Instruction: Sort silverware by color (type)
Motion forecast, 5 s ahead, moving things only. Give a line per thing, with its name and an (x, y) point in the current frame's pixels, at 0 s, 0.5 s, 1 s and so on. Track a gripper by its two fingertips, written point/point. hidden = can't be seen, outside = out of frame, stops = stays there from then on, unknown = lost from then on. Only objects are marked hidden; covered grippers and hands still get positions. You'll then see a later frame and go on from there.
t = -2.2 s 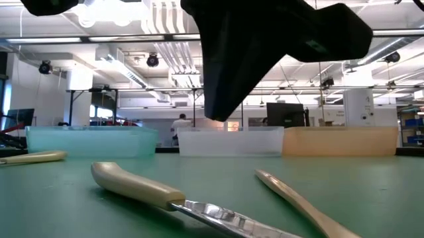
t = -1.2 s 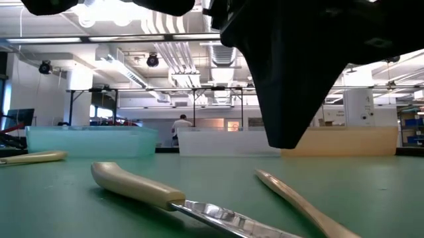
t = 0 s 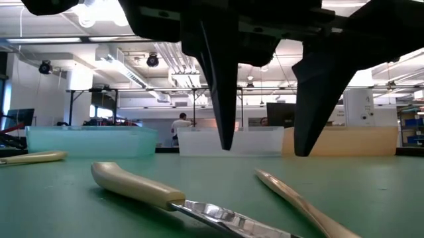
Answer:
copper-colored knife: (311, 212) (311, 212) (290, 217) (274, 207) (259, 194) (239, 163) (218, 128) (196, 92) (184, 53) (174, 12) (158, 8)
robot's right gripper: (223, 120)/(291, 127) (241, 158)/(308, 161) (256, 213)/(262, 214) (227, 217)/(229, 217) (207, 167)/(208, 168) (208, 141)/(209, 141) (205, 107)/(206, 108) (198, 89)/(199, 90) (161, 17)/(161, 18) outside outside

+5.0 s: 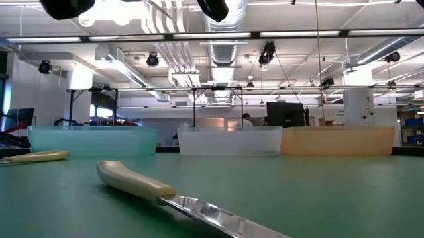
copper-colored knife: (158, 8) (157, 16) (157, 18) (157, 18) (160, 20) (159, 18) (150, 9) (149, 8) (142, 11) (122, 30) (96, 51)
robot's left gripper: outside outside outside outside outside outside outside outside outside outside (102, 30)/(102, 30)
robot's right gripper: outside (150, 6)/(151, 7) (150, 6)/(151, 7) (151, 7)/(151, 8) (149, 4)/(151, 6) (153, 9)/(155, 11) outside outside outside stops

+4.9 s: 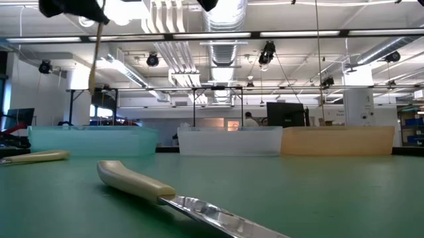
copper-colored knife: (97, 46) (91, 83) hidden hidden hidden hidden hidden hidden hidden hidden hidden
cream-handled steel knife: (182, 201) (182, 201) (182, 201) (182, 201) (182, 201) (182, 201) (182, 201) (182, 201) (192, 201) (240, 194) (284, 125)
robot's left gripper: (108, 22)/(108, 21) (108, 63)/(108, 63) (107, 90)/(108, 91) (103, 65)/(104, 63) (99, 4)/outside outside outside outside outside outside outside
robot's right gripper: outside outside (144, 1)/(145, 3) (161, 31)/(163, 33) (171, 36)/(173, 38) (144, 39)/(147, 44) (139, 82)/(157, 95) (125, 94)/(157, 111) (128, 160)/(164, 166) (175, 210)/(184, 208) (230, 122)/(235, 121)

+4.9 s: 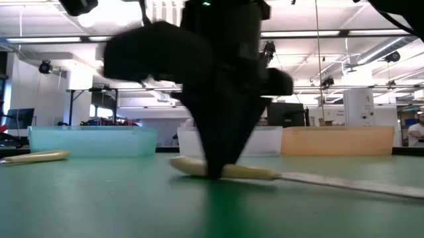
cream-handled steel knife: (295, 178) (273, 56) (294, 65) (325, 96) hidden hidden hidden hidden hidden hidden hidden
cream-handled steel knife: (30, 158) (30, 158) (30, 158) (30, 158) (30, 158) (30, 158) (30, 158) (30, 158) (34, 158) (42, 159) (65, 136)
robot's left gripper: outside outside outside outside (186, 14)/(187, 7) (183, 22)/(184, 16) (81, 81)/(83, 77) (28, 129)/(31, 129) (29, 158)/(33, 158) (41, 167)/(46, 168) (67, 150)/(69, 150)
robot's right gripper: (220, 158)/(225, 157) (231, 32)/(234, 33) (287, 63)/(288, 62) (308, 103)/(309, 102) (306, 115)/(307, 113) (308, 107)/(313, 105) (302, 95)/(308, 99) (293, 79)/(301, 85) (289, 76)/(298, 83) stops

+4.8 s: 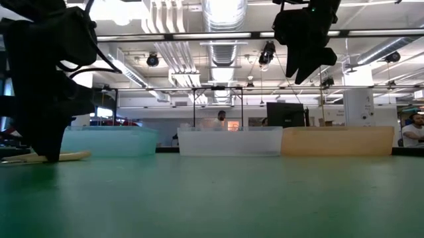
cream-handled steel knife: (44, 159) (97, 102) (149, 46) (181, 15) (182, 21) (195, 24) (301, 80) (319, 108) (337, 136) stops
robot's left gripper: (41, 166)/(44, 166) (126, 93)/(128, 92) (180, 7)/(182, 5) (189, 11)/(191, 10) (192, 11)/(193, 9) (193, 9)/(194, 8) (170, 1)/outside outside (71, 38)/(72, 35) (20, 126)/(24, 128) (27, 146)/(34, 148)
robot's right gripper: (289, 76)/(297, 83) (283, 74)/(292, 81) (220, 7)/(226, 23) outside/(213, 5) outside/(197, 8) (194, 2)/(196, 5) (269, 69)/(271, 70) (305, 108)/(306, 107) (299, 97)/(305, 98) (289, 87)/(295, 92) (287, 84)/(293, 89)

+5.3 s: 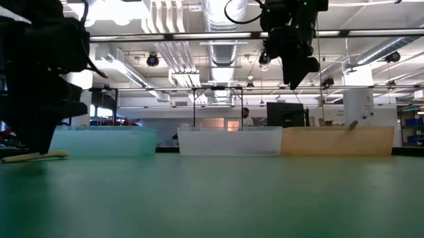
cream-handled steel knife: (32, 156) (34, 157) (109, 71) (143, 58) (178, 45) (200, 42) (216, 42) (273, 70) (316, 99) hidden hidden
robot's left gripper: (34, 151)/(41, 152) (40, 162)/(44, 162) (145, 78)/(147, 76) (188, 28)/(190, 26) (194, 32)/(196, 30) (214, 26)/(216, 24) (221, 30)/(223, 29) (196, 25)/(198, 25) outside outside outside
robot's right gripper: (287, 84)/(293, 89) (288, 84)/(294, 89) (284, 83)/(289, 89) (223, 34)/(225, 44) (209, 12)/(212, 27) (209, 21)/(214, 35) (213, 27)/(213, 28) (257, 54)/(258, 54) (299, 85)/(300, 85) (318, 85)/(322, 87) (296, 51)/(296, 61)

